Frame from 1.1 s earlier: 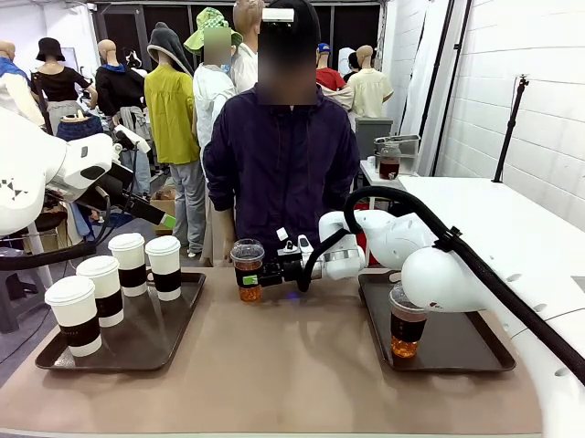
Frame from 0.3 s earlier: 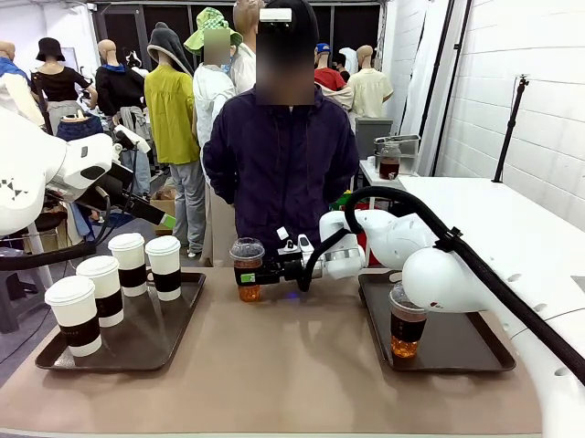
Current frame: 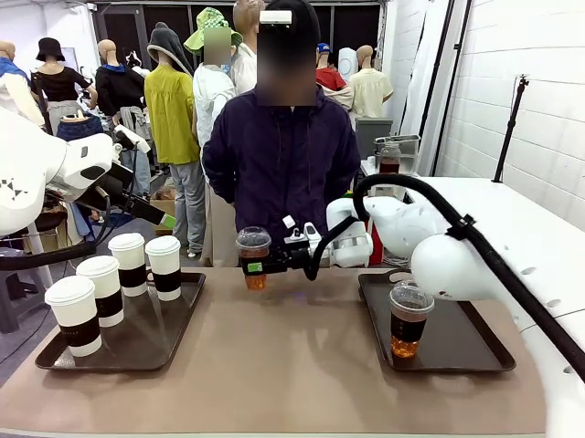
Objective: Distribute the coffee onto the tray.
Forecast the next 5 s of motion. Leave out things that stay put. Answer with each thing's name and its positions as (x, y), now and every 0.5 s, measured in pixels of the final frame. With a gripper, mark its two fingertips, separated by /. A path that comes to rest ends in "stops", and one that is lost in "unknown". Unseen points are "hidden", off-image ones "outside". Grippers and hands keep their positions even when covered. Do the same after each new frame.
clear plastic cup of iced coffee: (254, 258) (287, 245) (323, 244) (331, 248) (338, 251) (360, 254) (381, 261) (386, 271) stops
robot's right gripper: (247, 260)/(248, 267) (278, 250)/(279, 256) (313, 248)/(314, 254) (322, 252)/(323, 258) (329, 254)/(330, 260) (354, 258)/(354, 264) (373, 265)/(373, 271) (377, 274)/(377, 281) (376, 277)/(376, 284) (381, 276)/(381, 287) (391, 278)/(391, 288)

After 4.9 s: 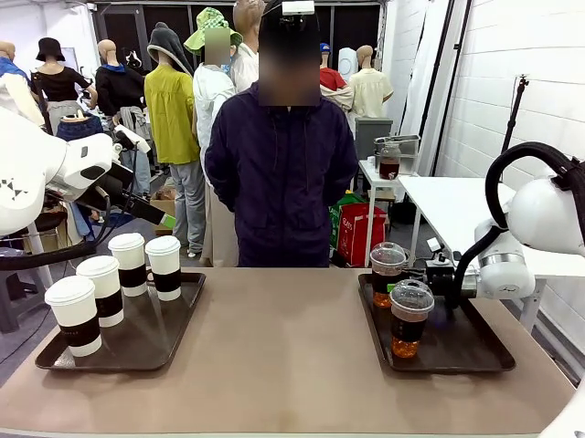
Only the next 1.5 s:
robot's right gripper: (389, 277)/(388, 288) (405, 282)/(404, 292) (409, 285)/(408, 294) (409, 285)/(407, 294)

